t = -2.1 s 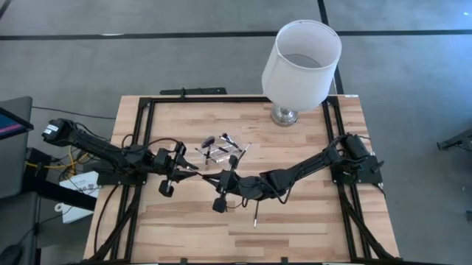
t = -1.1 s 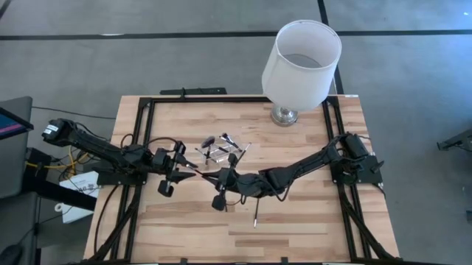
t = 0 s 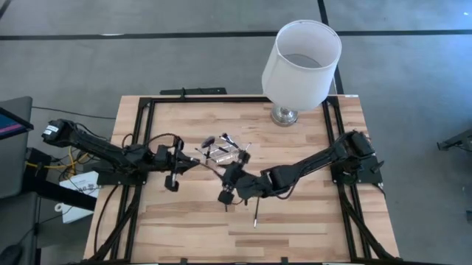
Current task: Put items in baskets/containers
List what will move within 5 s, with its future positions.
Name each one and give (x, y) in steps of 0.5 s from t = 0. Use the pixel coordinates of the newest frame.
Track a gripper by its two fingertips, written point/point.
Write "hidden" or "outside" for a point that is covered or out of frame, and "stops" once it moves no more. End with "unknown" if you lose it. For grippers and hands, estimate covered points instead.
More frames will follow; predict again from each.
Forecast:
thin black makeup brush: (206, 166) (215, 145) (216, 146) stops
robot's left gripper: (200, 161)/(200, 162) (212, 142)/(212, 143) (213, 144)/(214, 147) (208, 144)/(208, 149) (208, 149)/(208, 153) (209, 154)/(209, 159) (210, 157)/(209, 161) stops
robot's right gripper: (214, 171)/(217, 166) (230, 165)/(236, 156) (229, 167)/(234, 160) (247, 191)/(253, 187) (249, 205)/(255, 202) (238, 179)/(242, 172) (246, 160)/(248, 154) (249, 153)/(251, 148) (249, 152)/(250, 146) (247, 157)/(247, 149) (246, 157)/(244, 149)

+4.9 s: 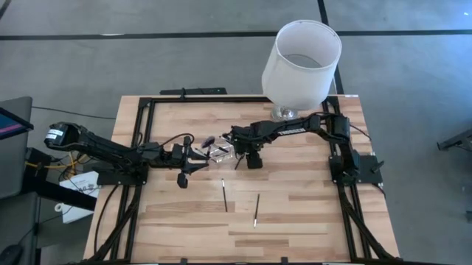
clear acrylic organizer: (221, 151) (220, 151) (219, 149) (215, 142) (210, 134) stops
thin black makeup brush: (218, 148) (218, 148) (217, 147) (212, 141) (208, 135) stops
thin black makeup brush: (242, 156) (241, 156) (241, 157) (243, 164) (244, 170) stops
large purple powder brush: (208, 147) (208, 147) (207, 146) (205, 141) (204, 137) stops
dark-bristled makeup brush: (230, 141) (229, 141) (227, 139) (220, 130) (212, 121) (209, 118) stops
robot's left gripper: (209, 160)/(209, 164) (209, 160)/(209, 164) (209, 160)/(209, 164) (209, 160)/(209, 164) (209, 165)/(208, 169) (208, 169)/(207, 173) (208, 174)/(206, 178) (212, 181)/(210, 185) (212, 179)/(211, 183) (212, 178)/(211, 183) (213, 175)/(212, 180)
robot's right gripper: (248, 157)/(247, 149) (245, 152)/(243, 145) (250, 155)/(250, 151) (254, 168)/(254, 166) (253, 173)/(253, 171) (253, 178)/(253, 174) (254, 180)/(254, 177) (250, 172)/(251, 168) (251, 169)/(252, 165) (248, 175)/(249, 168) (246, 174)/(247, 171)

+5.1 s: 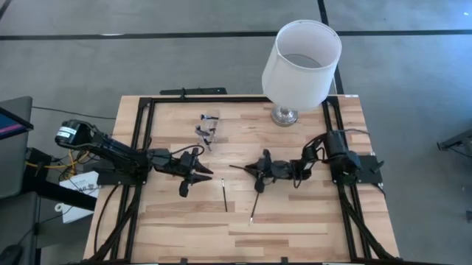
thin black makeup brush: (246, 169) (246, 176) (234, 182) (229, 182) (224, 182) (221, 180) (217, 173) (211, 164) (209, 158) stops
robot's left gripper: (213, 174)/(212, 178) (213, 175)/(212, 179) (217, 180)/(216, 184) (217, 182)/(216, 186) (217, 182)/(216, 185) (217, 181)/(217, 182) (218, 176)/(218, 176) (208, 160)/(208, 160) (209, 162)/(209, 163) (210, 157)/(210, 158) (210, 157)/(210, 158)
robot's right gripper: (246, 173)/(247, 171) (248, 174)/(248, 174) (229, 181)/(229, 181) (221, 183)/(221, 182) (220, 181)/(220, 181) (220, 183)/(220, 181) (215, 175)/(215, 169) (228, 170)/(228, 163) (235, 158)/(235, 151) (228, 153)/(229, 146) (211, 157)/(210, 149)

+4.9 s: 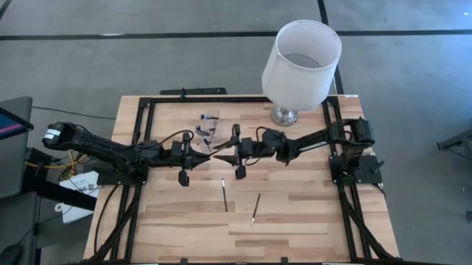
thin black makeup brush: (210, 154) (211, 155) (211, 155) (209, 147) (207, 139) (206, 135) stops
robot's left gripper: (210, 157)/(210, 158) (210, 158)/(210, 159) (210, 158)/(210, 160) (208, 146)/(210, 152) (204, 138)/(207, 143) (204, 138)/(207, 143) (204, 138)/(207, 143) (207, 146)/(209, 151) (210, 165)/(209, 170) stops
robot's right gripper: (213, 155)/(213, 148) (209, 159)/(208, 154) (209, 157)/(209, 157) (215, 143)/(215, 143) (208, 138)/(208, 138) (207, 137)/(207, 136) (207, 139)/(209, 136) (226, 172)/(226, 165) (253, 205)/(251, 197) (255, 208)/(253, 201) (257, 214)/(255, 208)

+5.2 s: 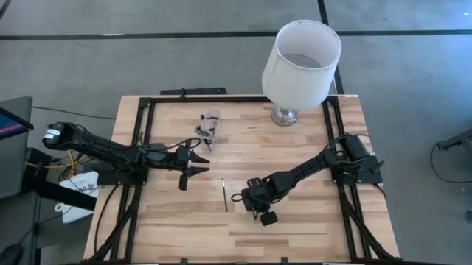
white-tipped makeup brush: (256, 208) hidden hidden (245, 204) (248, 202) (251, 200) (250, 200) (244, 194) (229, 173) (220, 170) (219, 172)
robot's right gripper: (256, 211)/(255, 209) (245, 204)/(245, 203) (242, 206)/(242, 202) (251, 206)/(250, 202) (262, 192)/(261, 187) (248, 202)/(247, 198) (248, 202)/(247, 200) (239, 193)/(239, 192) (221, 172)/(221, 171) (215, 169)/(215, 169) (215, 172)/(215, 171)

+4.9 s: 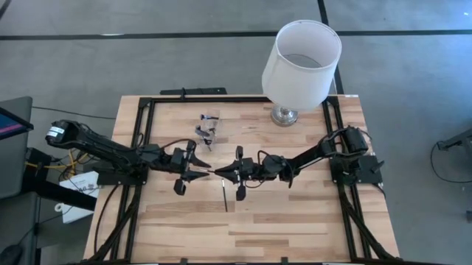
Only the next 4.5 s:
white-tipped makeup brush: (219, 172) (218, 172) (212, 155) (207, 138) (203, 126) (207, 129) (210, 132) stops
robot's left gripper: (211, 167)/(210, 173) (210, 168)/(210, 170) (211, 164)/(211, 165) (204, 134)/(204, 135) (202, 124)/(202, 124) (202, 124)/(203, 125) (203, 119)/(206, 123) (201, 128)/(203, 133) (204, 154)/(204, 160) (204, 162)/(202, 169)
robot's right gripper: (215, 171)/(215, 171) (215, 171)/(215, 170) (216, 169)/(217, 165) (231, 167)/(235, 158) (230, 165)/(234, 156) (229, 165)/(233, 157) (221, 174)/(225, 167) (216, 185)/(221, 178) (216, 187)/(222, 182) (219, 188)/(225, 184)

